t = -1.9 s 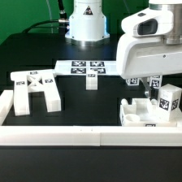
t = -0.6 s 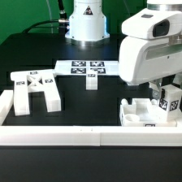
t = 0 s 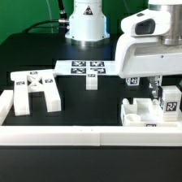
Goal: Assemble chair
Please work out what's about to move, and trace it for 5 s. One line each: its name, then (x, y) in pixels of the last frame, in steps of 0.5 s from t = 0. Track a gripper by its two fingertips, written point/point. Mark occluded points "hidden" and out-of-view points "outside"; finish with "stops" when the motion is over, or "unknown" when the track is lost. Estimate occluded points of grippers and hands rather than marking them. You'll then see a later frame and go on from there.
gripper: (161, 96)/(176, 94) (161, 95)/(177, 95) (163, 93)/(178, 97) (164, 93)/(179, 98) (157, 91)/outside (155, 93)/outside (153, 97)/outside (154, 99)/(180, 92) (161, 98)/(172, 94) (160, 97)/(173, 95) (161, 96)/(177, 97)

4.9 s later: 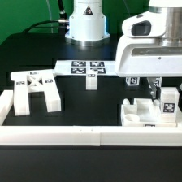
gripper: (160, 97)/(176, 97) (163, 95)/(178, 98) (166, 94)/(178, 99) (163, 93)/(180, 100) (156, 94)/outside (156, 96)/outside (156, 99)/outside (159, 99)/(176, 95) (161, 98)/(174, 96) (161, 97)/(177, 97) (163, 96)/(178, 98)

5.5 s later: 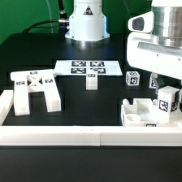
white chair leg: (168, 104) (169, 104) (169, 104) (169, 104) (169, 104) (170, 104) (170, 104) (164, 105) (160, 105) (156, 105) (152, 105)
white chair seat: (148, 115) (148, 115) (148, 115) (148, 115) (148, 115) (148, 115) (148, 114) (144, 114) (141, 114) (139, 114) (136, 114)
gripper: (165, 95)/(177, 99) (159, 93)/outside (154, 95)/outside (155, 96)/outside (155, 99)/outside (163, 98)/(176, 95) (162, 97)/(177, 96) (159, 96)/(174, 97) (148, 96)/(163, 99) (143, 91)/(176, 97) (141, 73)/(175, 77)

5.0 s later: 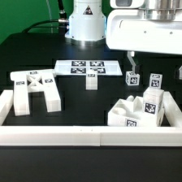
gripper: (141, 73)/(175, 77) (137, 72)/(170, 75) (100, 65)/(129, 66) (95, 66)/(123, 68) (83, 68)/(110, 69) (76, 68)/(103, 68) (77, 68)/(103, 67) (73, 73)/(98, 74) (74, 75)/(99, 75) (75, 75)/(100, 74) (78, 74)/(103, 74)

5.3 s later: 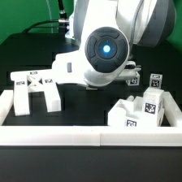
white chair leg: (92, 80) (92, 80) (92, 80) (91, 77) (89, 71) (89, 69) (92, 67) (89, 73) (98, 68) (107, 63) (115, 66)
gripper: (79, 77)/(103, 76) (79, 82)/(103, 80) (82, 82)/(99, 81) (85, 81)/(96, 81) (83, 68)/(94, 67) (81, 72)/(93, 71) (85, 69)/(97, 68) (82, 72)/(94, 72) (92, 65)/(105, 65) (100, 60)/(113, 60) (104, 62)/(118, 62)

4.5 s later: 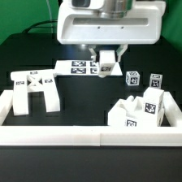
white chair leg: (107, 63) (115, 66) (118, 70) (122, 72) (123, 75) (121, 81) (120, 84) (120, 90) (120, 94) (120, 96) (120, 96)
gripper: (100, 60)/(113, 60) (104, 62)/(118, 62) (111, 64)/(126, 64) (113, 66)/(128, 66) (115, 68)/(130, 67) (113, 74)/(128, 74) (112, 76)/(127, 76) (112, 83)/(127, 83) (112, 88)/(126, 88) stops

